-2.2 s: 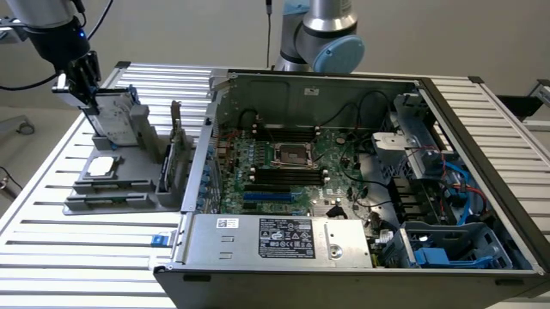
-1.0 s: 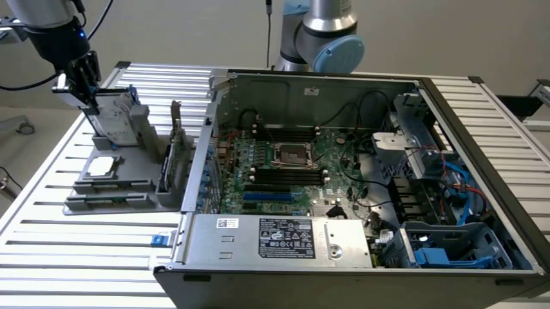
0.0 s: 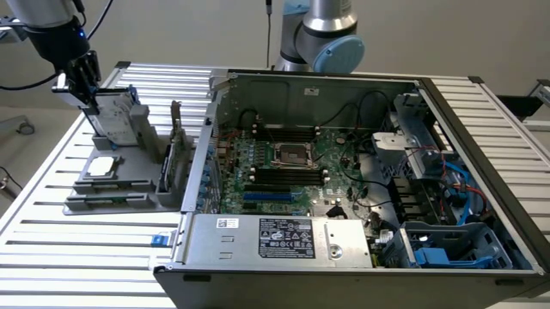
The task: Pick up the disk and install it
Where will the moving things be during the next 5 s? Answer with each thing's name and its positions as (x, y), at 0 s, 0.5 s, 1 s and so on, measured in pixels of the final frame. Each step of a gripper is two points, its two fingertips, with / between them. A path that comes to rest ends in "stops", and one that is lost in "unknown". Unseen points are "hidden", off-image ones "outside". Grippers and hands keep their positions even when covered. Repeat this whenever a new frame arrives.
hard disk in blue caddy: (119, 119) (115, 110) (112, 100) (109, 91) (109, 81) (115, 71) (123, 60) (131, 49) (139, 39) (150, 38) (160, 40)
gripper: (100, 108)/(97, 116) (96, 101)/(93, 108) (91, 92)/(88, 99) (87, 82)/(83, 89) (89, 71)/(85, 79) (95, 61)/(91, 68) (102, 49)/(98, 57) (110, 38)/(106, 45) (118, 26)/(114, 33) (127, 24)/(124, 32) (139, 28)/(136, 35)

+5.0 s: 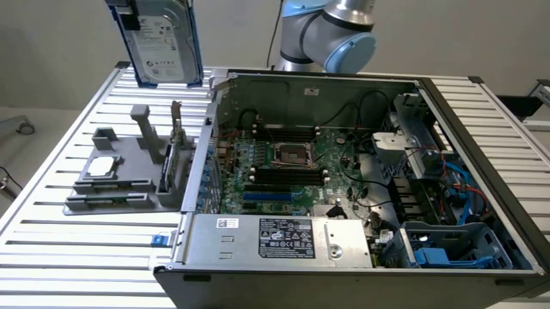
hard disk in blue caddy: (160, 40) (173, 42) (186, 45) (201, 47) (216, 49) (231, 51) (245, 54) (260, 57) (276, 60) (291, 63) (307, 66)
gripper: (139, 28)/(136, 35) (153, 30)/(150, 38) (167, 32)/(164, 40) (181, 34)/(179, 42) (196, 37)/(194, 45) (209, 40)/(209, 49) (224, 43)/(224, 51) (239, 46)/(240, 54) (255, 49)/(255, 57) (270, 52)/(271, 61) (285, 54)/(288, 63)

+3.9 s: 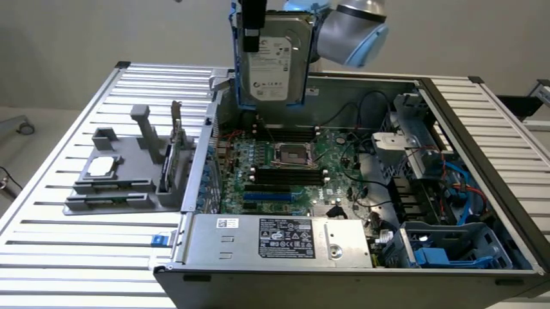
hard disk in blue caddy: (272, 59) (288, 62) (304, 65) (320, 68) (336, 71) (343, 74) (349, 77) (356, 80) (361, 83) (363, 86) (366, 90)
gripper: (251, 48)/(252, 57) (267, 51)/(268, 60) (282, 54)/(284, 63) (298, 57)/(301, 66) (313, 60)/(316, 69) (324, 62)/(328, 72) (332, 66)/(336, 75) (334, 69)/(339, 79) (336, 73)/(340, 83) (337, 76)/(342, 87) (339, 80)/(344, 91)

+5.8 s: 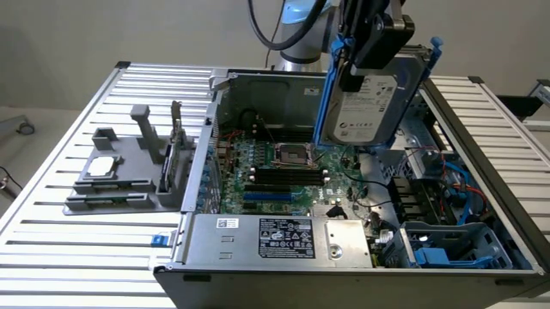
hard disk in blue caddy: (371, 96) (377, 100) (384, 105) (391, 110) (399, 116) (407, 122) (416, 130) (425, 138) (433, 149) (441, 160) (451, 170)
gripper: (344, 86)/(348, 98) (349, 90)/(354, 102) (355, 95)/(360, 108) (360, 100)/(366, 113) (365, 105)/(371, 119) (375, 112)/(381, 126) (384, 118)/(391, 133) (392, 126)/(400, 142) (399, 136)/(407, 153) (405, 147)/(414, 165) (414, 157)/(424, 175)

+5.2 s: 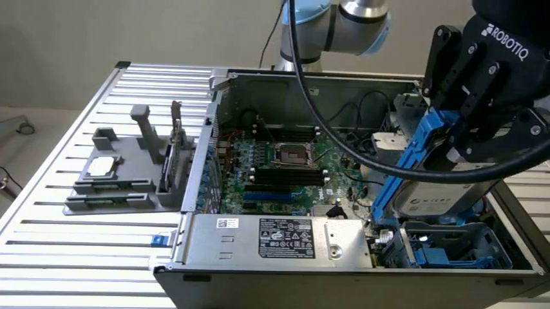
hard disk in blue caddy: (455, 173) (469, 179) (482, 184) (488, 188) (489, 192) (490, 196) (490, 199) stops
gripper: (421, 159)/(430, 178) (440, 163)/(450, 182) (456, 167)/(467, 186) (465, 176)/(477, 196) (467, 180)/(479, 200) (465, 182)/(477, 202) stops

